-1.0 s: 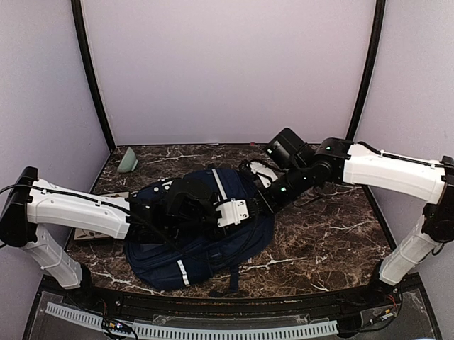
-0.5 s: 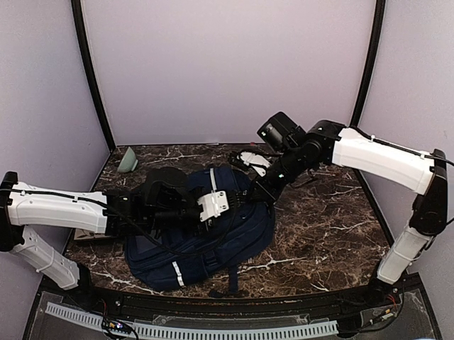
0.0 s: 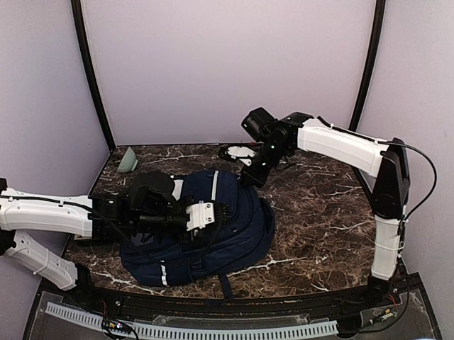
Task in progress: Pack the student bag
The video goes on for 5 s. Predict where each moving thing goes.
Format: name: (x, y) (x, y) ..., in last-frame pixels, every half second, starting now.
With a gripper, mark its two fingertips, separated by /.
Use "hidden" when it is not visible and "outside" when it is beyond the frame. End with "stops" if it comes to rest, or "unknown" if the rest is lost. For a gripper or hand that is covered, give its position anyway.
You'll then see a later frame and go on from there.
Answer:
navy blue backpack: (199, 228) (206, 223) (235, 211) (235, 212) (231, 216) (216, 225) (210, 224) (215, 226) (214, 226) (210, 229) (208, 231)
robot's left gripper: (223, 221)/(224, 225) (214, 219)/(215, 223) (234, 201)/(238, 228) (256, 193)/(259, 206) (241, 205)/(241, 206) (214, 223)/(214, 224) (208, 223)/(208, 224) (183, 208)/(186, 237) (144, 188)/(155, 190) (161, 200)/(170, 200) (170, 154)/(186, 163)
robot's right gripper: (245, 183)/(246, 183) (254, 186)/(254, 185) (281, 189)/(282, 188) (279, 190)/(280, 190) (282, 188)/(282, 188) (263, 198)/(263, 197) (249, 193)/(250, 193) (268, 206)/(268, 206) (265, 207)/(266, 206) (249, 235)/(249, 234) (239, 250)/(239, 250)

